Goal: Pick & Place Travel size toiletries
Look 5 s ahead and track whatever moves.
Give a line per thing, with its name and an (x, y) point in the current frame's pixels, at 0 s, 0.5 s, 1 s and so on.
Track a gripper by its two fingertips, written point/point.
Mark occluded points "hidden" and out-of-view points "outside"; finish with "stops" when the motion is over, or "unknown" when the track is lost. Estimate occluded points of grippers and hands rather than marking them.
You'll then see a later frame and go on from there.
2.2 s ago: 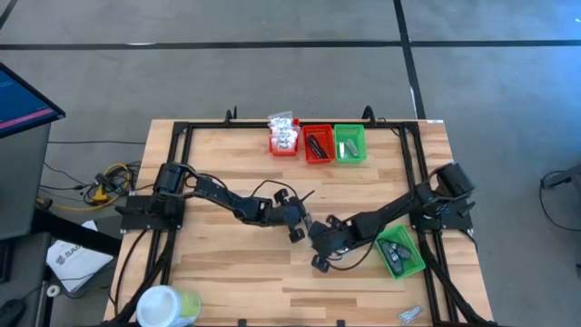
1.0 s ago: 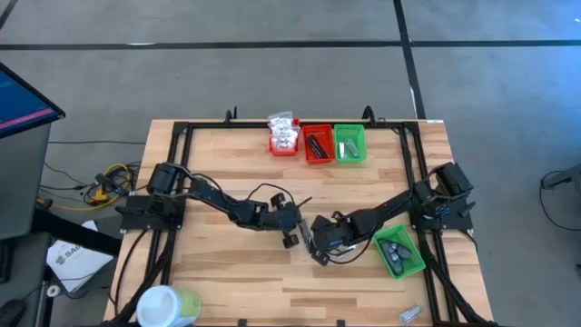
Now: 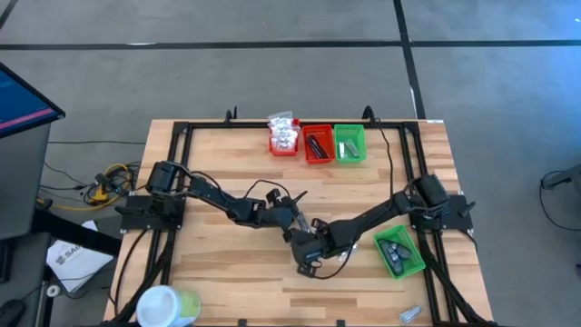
robot's left gripper: (296, 213)/(296, 213) (297, 214)/(297, 214) (296, 224)/(296, 224) (284, 234)/(284, 234) (287, 239)/(287, 239) (288, 237)/(288, 237) (286, 240)/(286, 240) (285, 241)/(285, 241) (286, 243)/(286, 243) (288, 246)/(288, 246) (281, 241)/(281, 241)
robot's right gripper: (303, 250)/(303, 250) (306, 245)/(306, 245) (313, 238)/(313, 238) (316, 234)/(316, 234) (308, 229)/(308, 229) (314, 222)/(314, 221) (304, 228)/(308, 218) stops

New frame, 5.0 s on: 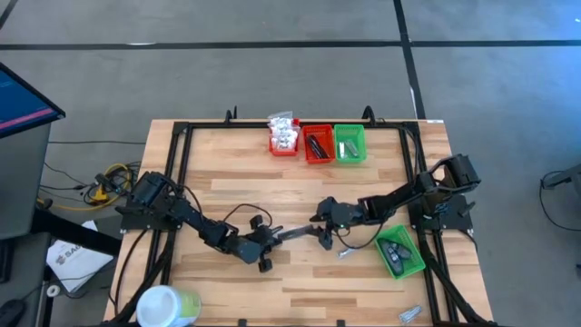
dark toiletry sachet: (295, 233) (294, 233) (295, 235) (296, 237) (297, 240) (297, 242) (296, 244) (294, 248) (296, 245) (304, 219) (313, 167)
robot's left gripper: (281, 241)/(281, 241) (280, 242)/(280, 242) (280, 242)/(280, 242) (280, 241)/(280, 241) (281, 241)/(281, 241) (281, 240)/(281, 240) (283, 238)/(283, 238) (284, 238)/(284, 238) (284, 240)/(284, 240) (276, 232)/(276, 232) (270, 225)/(270, 225)
robot's right gripper: (306, 231)/(309, 221) (303, 228)/(307, 219) (303, 240)/(305, 231) (302, 242)/(303, 235) (302, 244)/(303, 238) (299, 246)/(299, 240) (300, 246)/(300, 240) (294, 250)/(295, 247) (296, 249)/(296, 249) (302, 218)/(302, 218) (316, 156)/(316, 156)

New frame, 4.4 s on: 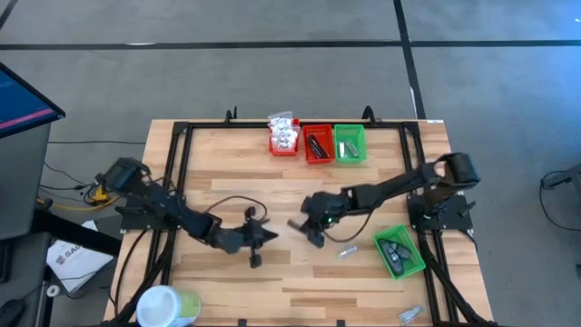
dark toiletry sachet: (302, 230) (311, 178) (316, 146) stops
robot's left gripper: (279, 236)/(279, 236) (270, 225)/(270, 225) stops
robot's right gripper: (300, 231)/(300, 230) (313, 166)/(313, 166) (318, 135)/(318, 135) (317, 139)/(317, 139) (316, 140)/(319, 138) (316, 154)/(323, 144) (332, 201)/(334, 190) (346, 239)/(346, 228) (353, 255)/(354, 242) stops

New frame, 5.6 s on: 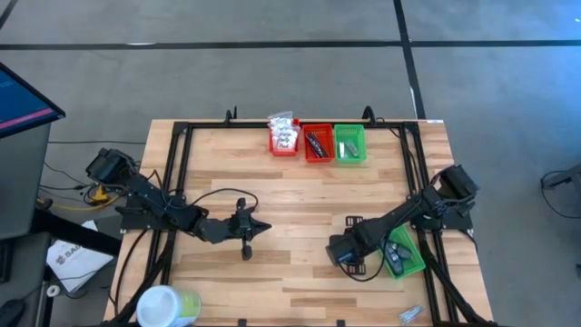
robot's right gripper: (351, 254)/(350, 243) (351, 254)/(351, 249) (342, 235)/(342, 232) (338, 180)/(340, 178) (350, 147)/(353, 145) (354, 149)/(357, 148) (348, 147)/(357, 142) (338, 154)/(346, 144) (351, 197)/(353, 189) (364, 246)/(365, 241) (395, 295)/(396, 290)

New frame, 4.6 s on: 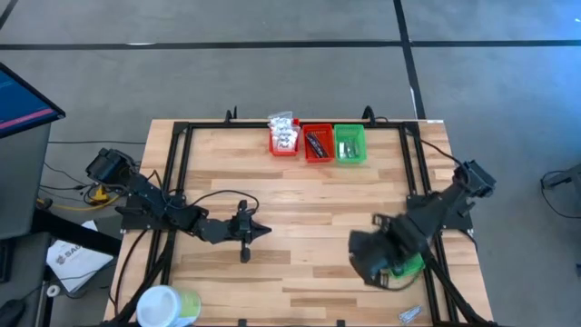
robot's right gripper: (369, 256)/(370, 251) (401, 305)/(401, 300) outside (418, 322)/(418, 321) (425, 319)/(425, 319) (418, 318)/(417, 314) (415, 323)/(413, 311) (420, 319)/(418, 307) (418, 317)/(415, 305) (421, 316)/(418, 307) (416, 307)/(416, 304)

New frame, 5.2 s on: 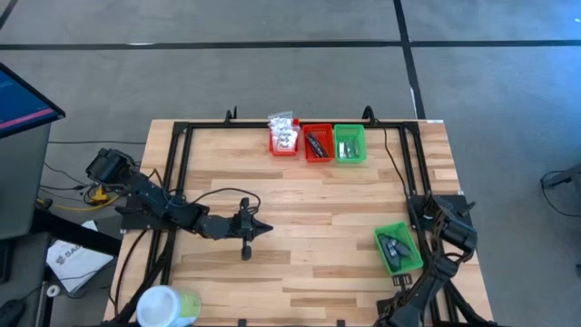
robot's right gripper: (413, 305)/(412, 301) (391, 307)/(390, 303) (365, 290)/(364, 286) (338, 247)/(338, 243) (333, 190)/(334, 187) (339, 145)/(341, 143) (347, 148)/(349, 147) (338, 143)/(346, 140) (335, 148)/(344, 139) (321, 181)/(327, 169) (323, 220)/(323, 204)

